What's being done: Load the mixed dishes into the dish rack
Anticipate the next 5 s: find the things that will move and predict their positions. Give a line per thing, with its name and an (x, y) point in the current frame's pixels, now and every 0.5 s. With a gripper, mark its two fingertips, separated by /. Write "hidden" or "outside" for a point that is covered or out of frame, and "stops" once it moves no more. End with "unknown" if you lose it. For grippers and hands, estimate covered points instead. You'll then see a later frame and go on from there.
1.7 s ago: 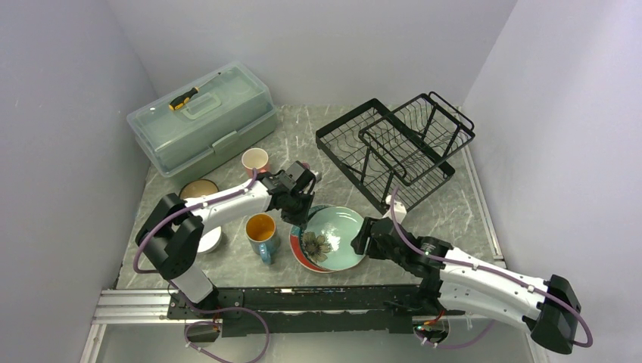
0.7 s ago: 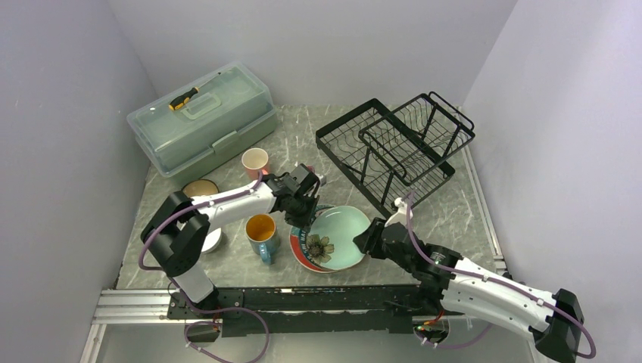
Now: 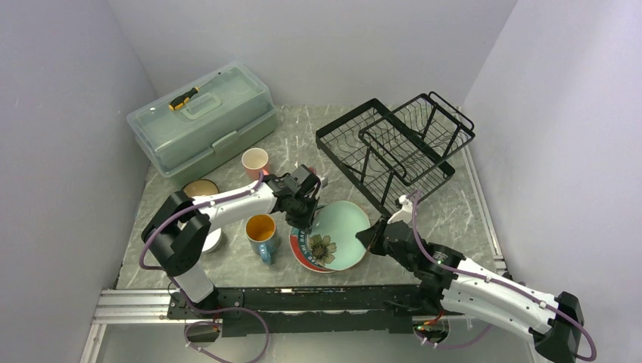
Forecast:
mint green flower plate: (339, 236) (340, 228) (344, 209) (354, 169) (372, 133) (403, 107) (420, 110) (436, 113) (441, 116) stops
robot's left gripper: (310, 231)/(311, 232) (303, 220)/(314, 224) (287, 206)/(304, 212) (280, 209)/(299, 218) (290, 205)/(311, 219) (330, 185)/(351, 192) (366, 164)/(382, 158) (384, 159)/(393, 150) (394, 157)/(401, 149) (401, 159)/(406, 153) (403, 159)/(404, 158)
robot's right gripper: (359, 234)/(361, 234) (360, 231)/(362, 231) (364, 202)/(366, 202) (376, 164)/(378, 164) (393, 129)/(395, 128) (428, 107)/(431, 106) (450, 109)/(453, 108) (459, 118)/(462, 118) (460, 123)/(463, 123) stops

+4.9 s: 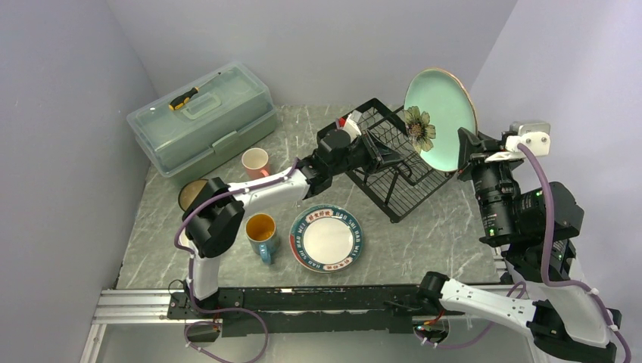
mint green flower plate: (440, 120) (436, 121) (433, 121) (436, 124) (435, 127) (424, 128) (432, 122) stops
black wire dish rack: (397, 154) (394, 157) (391, 160) (387, 167) (382, 171) stops
robot's left gripper: (403, 159)/(404, 157) (396, 160)/(397, 158) (379, 165)/(381, 163) (364, 172)/(366, 170) (355, 175)/(357, 173) (344, 179)/(352, 174) (328, 184)/(339, 182) (302, 200)/(315, 205) (283, 216)/(299, 228) (278, 219)/(294, 235) (275, 219)/(292, 234)
robot's right gripper: (463, 126)/(466, 126) (461, 127)/(464, 127) (454, 126)/(457, 126) (456, 126)/(459, 126) (452, 129)/(455, 129) (439, 128)/(441, 127) (443, 114)/(446, 114) (447, 118)/(450, 117) (453, 109)/(455, 108) (453, 114)/(455, 113) (446, 118)/(449, 117)

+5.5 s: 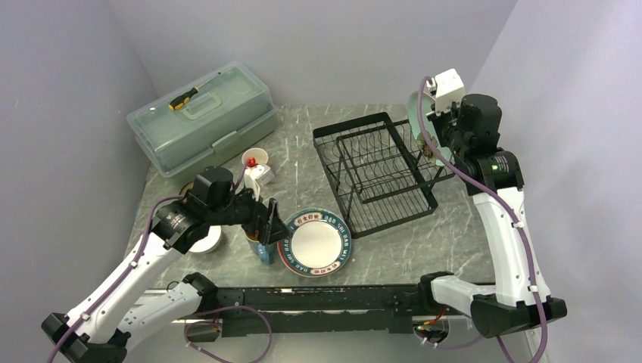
robot's left gripper: (275, 218)/(292, 234) (275, 218)/(292, 234) (275, 218)/(292, 234) (275, 218)/(292, 234) (275, 218)/(292, 234) (274, 218)/(292, 233) (272, 217)/(291, 232) (272, 217)/(291, 232) (275, 218)/(295, 229) (277, 218)/(300, 223) (281, 216)/(306, 219)
robot's right gripper: (445, 120)/(447, 119) (442, 123)/(444, 122) (442, 128)/(444, 127) (444, 130)/(446, 130) (442, 130)/(452, 128) (442, 119)/(460, 117) (425, 115)/(449, 111) (410, 159)/(426, 157) (393, 200)/(406, 200) (384, 228)/(396, 230) (368, 242)/(379, 243)

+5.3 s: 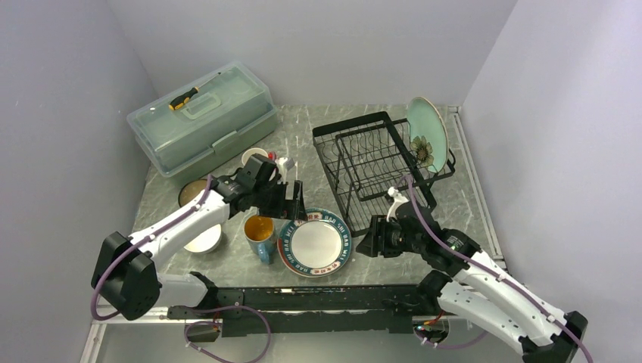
mint green flower plate: (427, 135) (424, 130) (421, 124) (419, 122) stops
white plate with lettered teal rim: (315, 243) (315, 243) (315, 243) (315, 243) (315, 243) (321, 244) (326, 245) (331, 246) (334, 245) (339, 244) (353, 228)
black wire dish rack: (381, 170) (380, 165) (378, 159) stops
robot's left gripper: (282, 216)/(306, 218) (284, 215)/(308, 217) (281, 215)/(305, 216) (281, 214)/(305, 216) (283, 221)/(305, 222) (289, 228)/(304, 229) (293, 236)/(303, 237) (301, 241)/(304, 242) (305, 242)/(307, 242) (304, 242)/(309, 243) (298, 224)/(317, 228)
robot's right gripper: (357, 248)/(369, 248) (348, 249)/(361, 248) (338, 232)/(353, 231) (338, 224)/(353, 223) (347, 238)/(361, 238) (346, 241)/(361, 242) (348, 246)/(363, 246) (351, 249)/(365, 250) (357, 247)/(363, 249) (360, 242)/(361, 243) (372, 231)/(373, 231)

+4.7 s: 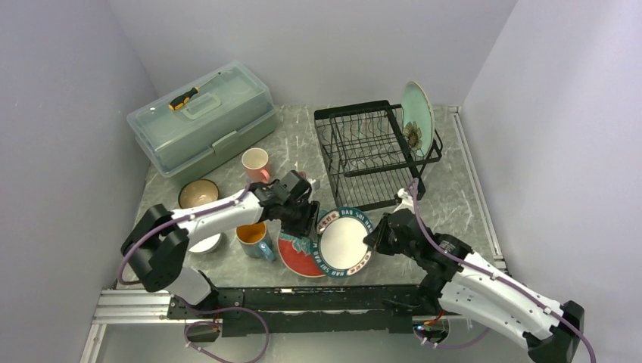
white plate with lettered teal rim: (342, 243) (363, 213) (380, 172) (388, 132) (395, 111) hidden hidden hidden (394, 115) stops
robot's left gripper: (302, 236)/(316, 239) (289, 214)/(312, 221) (273, 207)/(299, 219) (264, 208)/(291, 222) (260, 211)/(287, 225) stops
robot's right gripper: (366, 239)/(367, 239) (382, 219)/(383, 219) (410, 167)/(411, 167) (415, 126)/(417, 126) (424, 106)/(425, 106) (409, 102)/(410, 102) (408, 104)/(409, 103) (411, 112)/(412, 111) (412, 115)/(413, 114) (409, 119)/(411, 118) (410, 124)/(411, 124)

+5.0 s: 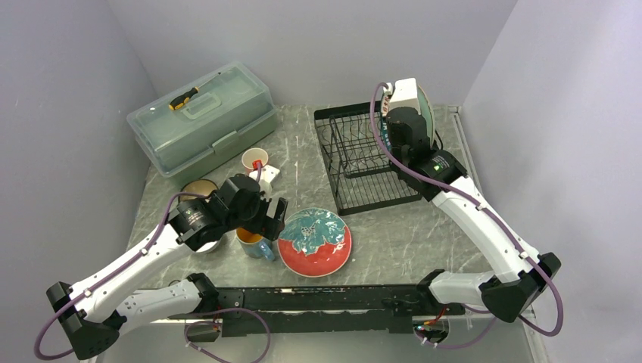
robot's left gripper: (256, 212)/(283, 226) (256, 212)/(283, 226) (256, 212)/(283, 226) (256, 212)/(283, 226) (256, 212)/(283, 226) (256, 212)/(283, 226) (256, 212)/(283, 226) (259, 217)/(287, 227) (273, 216)/(296, 223) (277, 220)/(297, 225) (267, 219)/(287, 225)
robot's right gripper: (410, 124)/(411, 124) (408, 125)/(411, 125) (399, 129)/(416, 127) (399, 126)/(419, 123) (398, 125)/(418, 123) (377, 141)/(396, 137) (357, 178)/(372, 173) (354, 216)/(368, 212) (352, 232)/(364, 230) (351, 236)/(361, 234) (348, 237)/(359, 235)

